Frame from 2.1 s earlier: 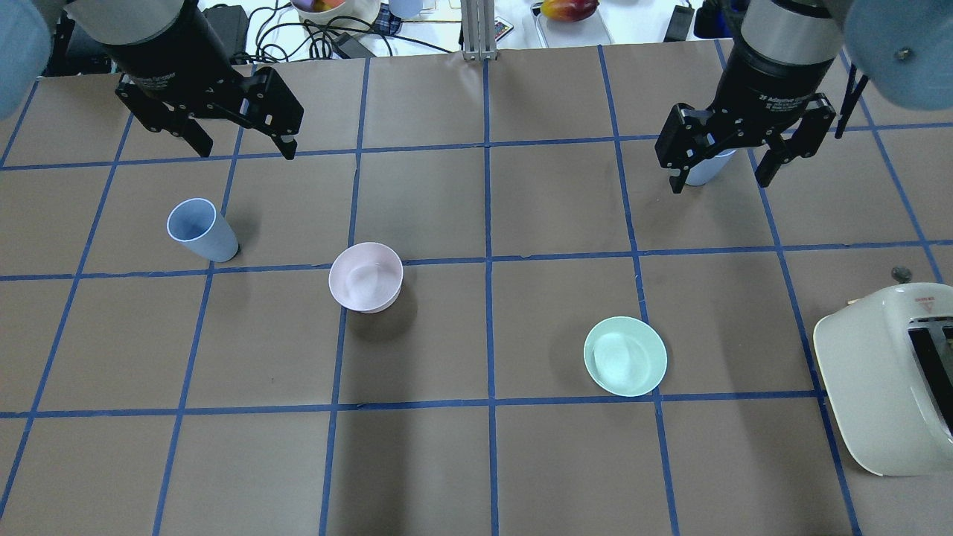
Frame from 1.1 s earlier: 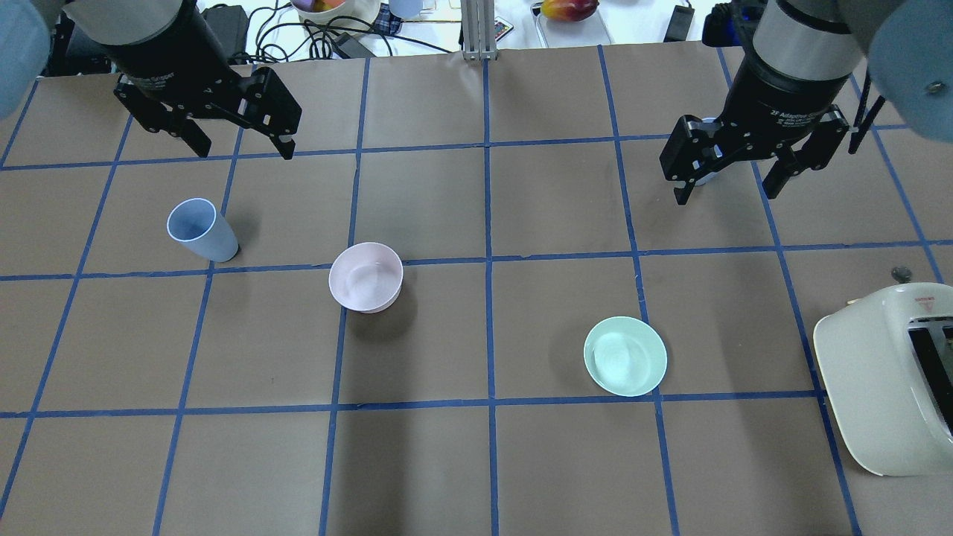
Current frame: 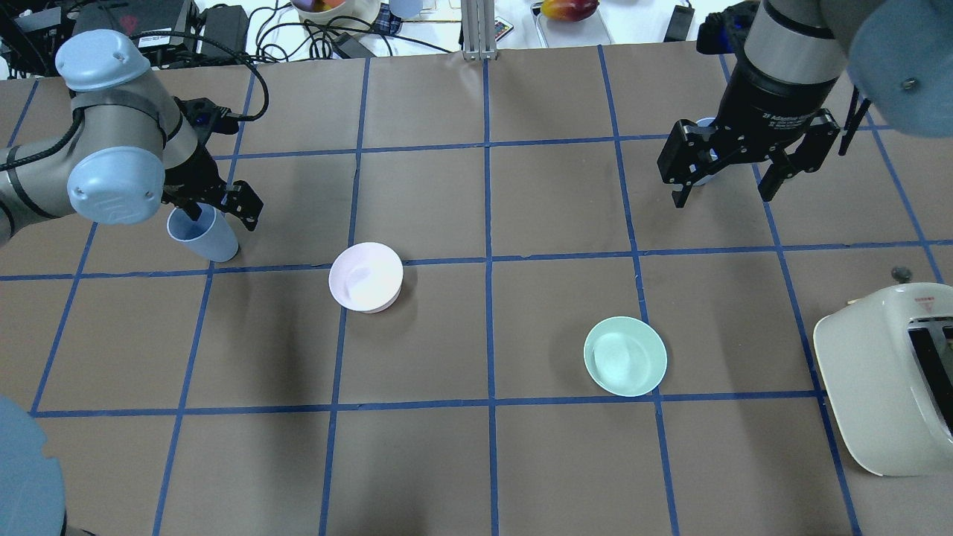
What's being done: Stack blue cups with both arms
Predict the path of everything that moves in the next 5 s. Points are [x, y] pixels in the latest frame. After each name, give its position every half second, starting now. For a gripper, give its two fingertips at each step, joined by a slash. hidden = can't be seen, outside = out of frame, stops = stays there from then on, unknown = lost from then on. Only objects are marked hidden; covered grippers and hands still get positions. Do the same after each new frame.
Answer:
blue cup: [203, 229] [205, 231] [203, 223] [207, 192] [277, 161] [421, 193] [482, 229] [498, 238] stops
blue cup: [707, 150] [707, 150] [707, 150] [707, 150] [707, 150] [707, 150] [707, 150] [705, 150] [706, 144] [689, 138] [595, 170]
robot's left gripper: [200, 215]/[252, 224] [207, 224]/[246, 231] [221, 220]/[224, 221] [217, 180]/[219, 180] [296, 138]/[299, 137] [440, 171]/[443, 171] [506, 211]/[508, 211] [507, 228]/[518, 226] [475, 213]/[529, 205] [373, 133]/[439, 121] [266, 131]/[337, 130]
robot's right gripper: [680, 201]/[759, 196] [700, 170]/[773, 166] [721, 116]/[784, 109] [715, 103]/[770, 97] [712, 133]/[763, 128] [708, 149]/[758, 145] [709, 154]/[733, 151] [721, 151]/[723, 151] [723, 142]/[726, 142] [711, 136]/[714, 135] [624, 167]/[627, 166]

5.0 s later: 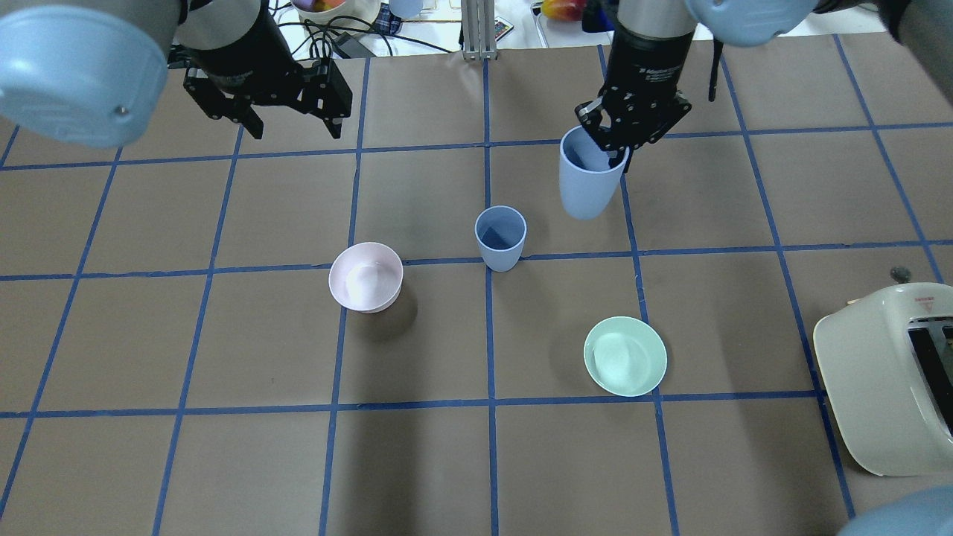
blue cup: [591, 171] [535, 187] [514, 197] [506, 207] [501, 206] [500, 214] [500, 224] stops
robot's left gripper: [265, 134]/[336, 133] [245, 180]/[319, 180] [233, 181]/[308, 180] stops
robot's right gripper: [620, 168]/[623, 168] [560, 186]/[563, 186] [538, 197]/[541, 197] [529, 205]/[532, 205] [526, 206]/[529, 205] [515, 203]/[536, 201] [512, 179]/[572, 175] [550, 149]/[619, 147] [607, 151]/[678, 146] [631, 183]/[705, 177] [660, 189]/[737, 180]

